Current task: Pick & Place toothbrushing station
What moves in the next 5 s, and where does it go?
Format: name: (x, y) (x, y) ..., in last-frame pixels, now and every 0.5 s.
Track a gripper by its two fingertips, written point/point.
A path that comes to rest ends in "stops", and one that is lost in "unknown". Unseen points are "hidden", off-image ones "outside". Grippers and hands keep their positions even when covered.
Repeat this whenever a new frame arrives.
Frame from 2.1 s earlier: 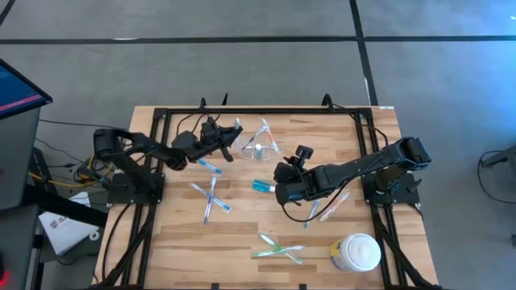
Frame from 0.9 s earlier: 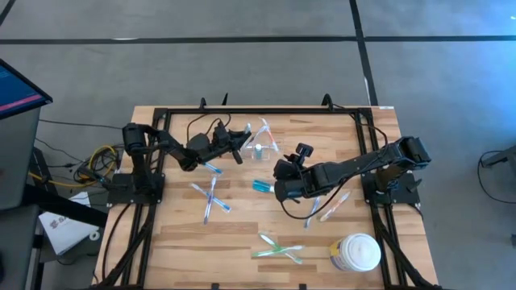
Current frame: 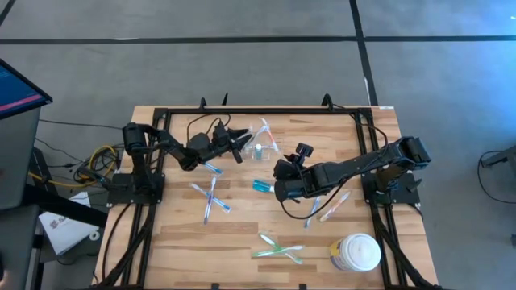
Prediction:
robot's left gripper: (249, 130)/(252, 135) (246, 125)/(250, 131) (236, 135)/(239, 141) (220, 147)/(224, 153) (212, 147)/(216, 152) (204, 150)/(208, 157) (198, 155)/(201, 162) (192, 154)/(193, 162) (194, 153)/(193, 161) (196, 156)/(195, 162) (193, 161)/(192, 166)

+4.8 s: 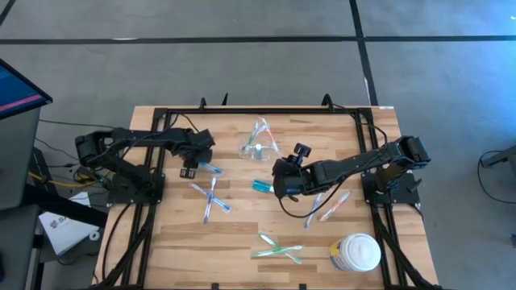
blue and white toothbrush: (204, 164) (202, 166) (203, 162) (210, 166) (221, 174) (232, 181) (241, 181) (246, 179) stops
robot's left gripper: (196, 158)/(195, 163) (192, 162)/(191, 166) (194, 162)/(194, 162) (201, 169)/(201, 170) (216, 182)/(216, 182) (226, 188)/(226, 188) (236, 188)/(237, 189) (241, 186)/(241, 187) stops
robot's right gripper: (280, 162)/(282, 158) (280, 162)/(282, 158) (279, 162)/(281, 157) (270, 166)/(271, 161) (261, 176)/(261, 171) (256, 185)/(255, 180) (254, 184)/(253, 179) (253, 184)/(251, 179) (248, 184)/(246, 181) (244, 182)/(242, 179) (244, 180)/(244, 179)

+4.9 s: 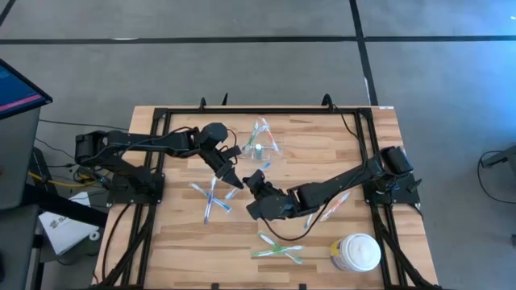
blue and white toothbrush: (248, 180) (248, 181) (249, 185) (251, 176) (258, 165) (264, 149) (273, 138) (279, 130) (278, 129) (275, 131) (274, 133)
robot's left gripper: (243, 188)/(243, 188) (242, 186)/(242, 186) (241, 173)/(240, 175) (239, 166)/(237, 169) (239, 165)/(238, 168) (241, 161)/(240, 165) (245, 165)/(244, 169) (245, 175)/(245, 180) (248, 180)/(248, 185) (251, 183)/(251, 188) (251, 184)/(251, 189)
robot's right gripper: (244, 180)/(244, 179) (245, 180)/(245, 180) (246, 185)/(246, 184) (248, 174)/(248, 173) (258, 163)/(258, 163) (265, 150)/(265, 149) (273, 135)/(273, 134) (276, 128)/(276, 127) (271, 129)/(272, 129) stops

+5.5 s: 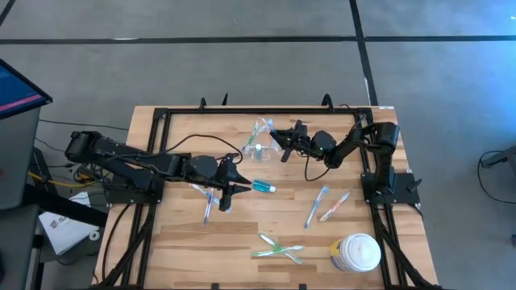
robot's right gripper: (270, 132)/(271, 130) (269, 136)/(270, 132) (268, 138)/(271, 132) (269, 138)/(272, 133) (268, 141)/(271, 135) (270, 140)/(273, 134) (274, 138)/(278, 132) (276, 142)/(280, 136) (283, 143)/(287, 137) (293, 150)/(297, 144) (304, 174)/(306, 167)

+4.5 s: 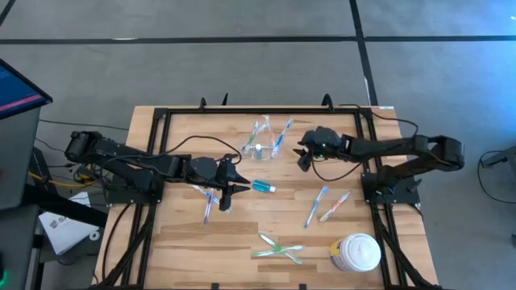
robot's right gripper: (293, 150)/(297, 144) (304, 174)/(306, 167) (310, 196)/(310, 188) (316, 207)/(315, 198) (319, 203)/(318, 194) (320, 201)/(318, 193) (319, 201)/(317, 193) (319, 201)/(317, 193) (319, 203)/(317, 195) (320, 203)/(318, 195) (319, 200)/(319, 199)

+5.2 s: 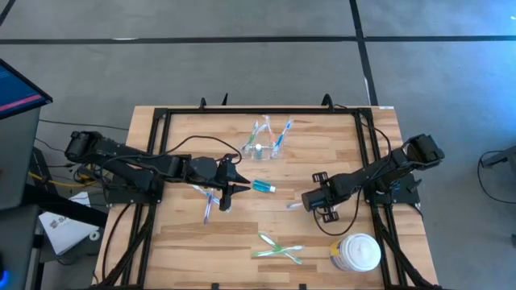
blue and white toothbrush: (310, 202) (308, 196) (304, 186) (298, 180) (291, 179) (283, 180) (276, 181) (271, 183) (268, 183) stops
robot's left gripper: (250, 183)/(250, 188) (250, 183)/(251, 188) (256, 182)/(256, 187) (267, 175)/(267, 179) (265, 178)/(266, 179) (264, 181)/(264, 182) (263, 183)/(264, 183) stops
robot's right gripper: (319, 199)/(319, 199) (316, 193)/(316, 193) (313, 183)/(313, 183) (310, 176)/(310, 176) (300, 172)/(300, 172) (292, 172)/(292, 172) (286, 172)/(286, 172) (280, 175)/(280, 175) (276, 178)/(276, 178) (272, 173)/(272, 173) (272, 172)/(272, 172)

